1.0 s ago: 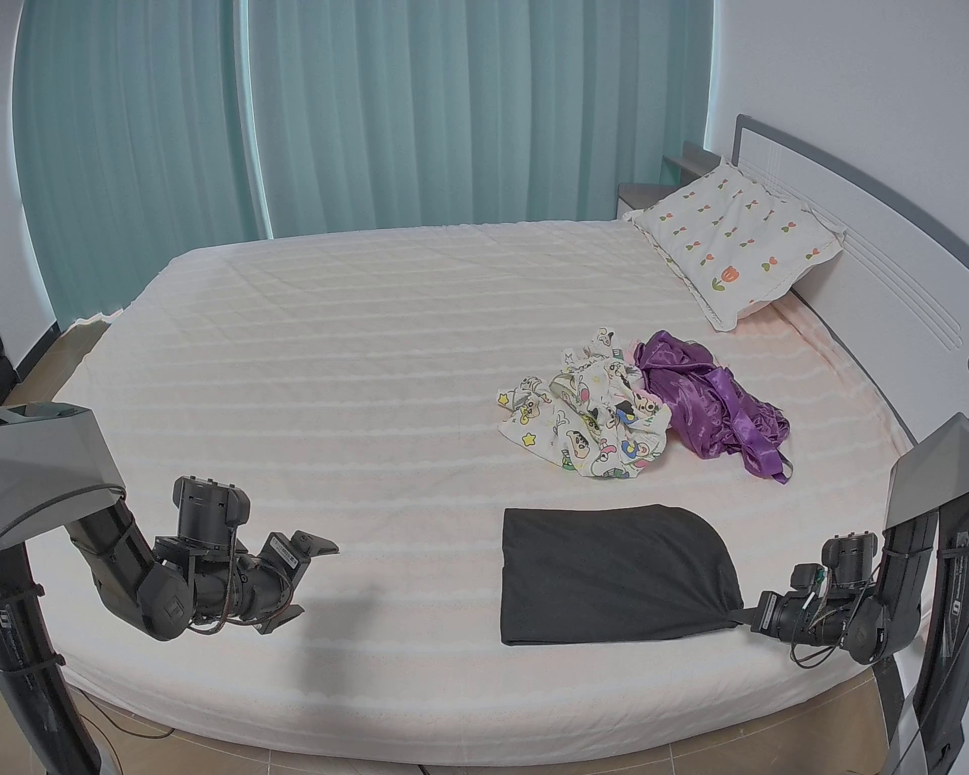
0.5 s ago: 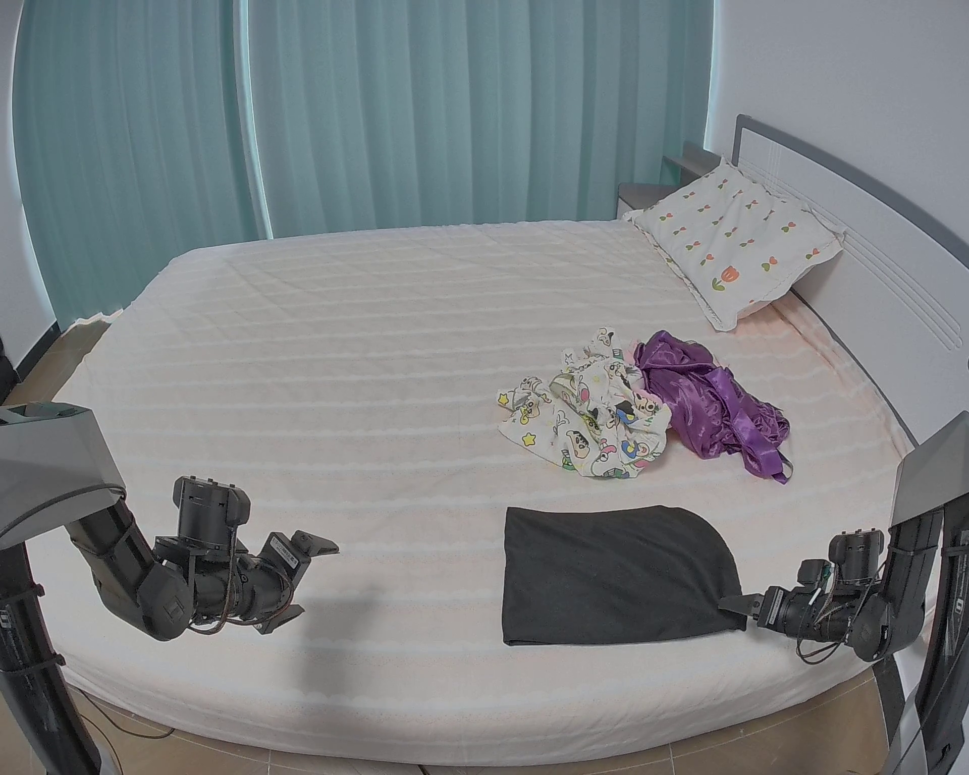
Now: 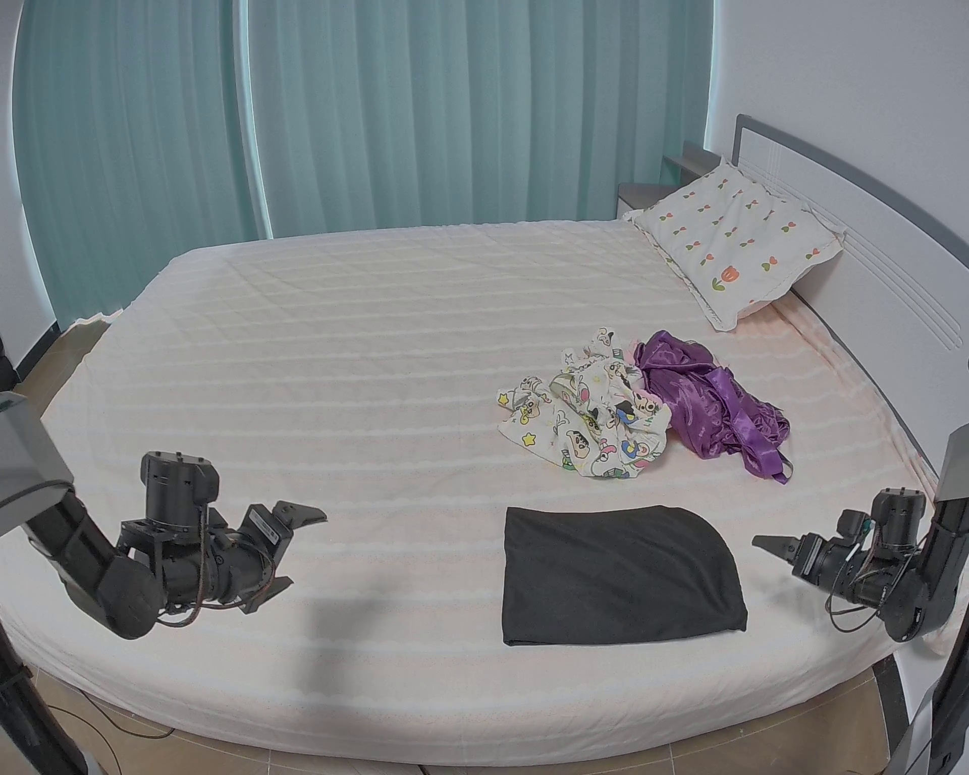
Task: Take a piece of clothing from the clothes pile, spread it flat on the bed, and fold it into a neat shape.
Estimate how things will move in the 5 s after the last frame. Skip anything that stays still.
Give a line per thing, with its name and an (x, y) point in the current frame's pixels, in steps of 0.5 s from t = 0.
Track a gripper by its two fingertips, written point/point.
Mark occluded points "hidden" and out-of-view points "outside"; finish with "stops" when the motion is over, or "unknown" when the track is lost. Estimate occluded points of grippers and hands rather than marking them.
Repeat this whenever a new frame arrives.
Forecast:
robot's left gripper: (290, 580)/(323, 517) (208, 515)/(242, 456) (107, 551)/(137, 528) (57, 618)/(90, 636) (9, 617)/(52, 630) outside/(36, 628) outside/(55, 633) (49, 644)/(119, 686) stops
robot's right gripper: (758, 538)/(792, 558) (835, 474)/(863, 499) (891, 510)/(913, 525) (868, 686)/(901, 649) (899, 673)/(940, 630) (902, 668)/(944, 628) (900, 668)/(955, 619) (909, 664)/(968, 597) (912, 655)/(961, 609) (920, 643)/outside (911, 652)/(964, 614)

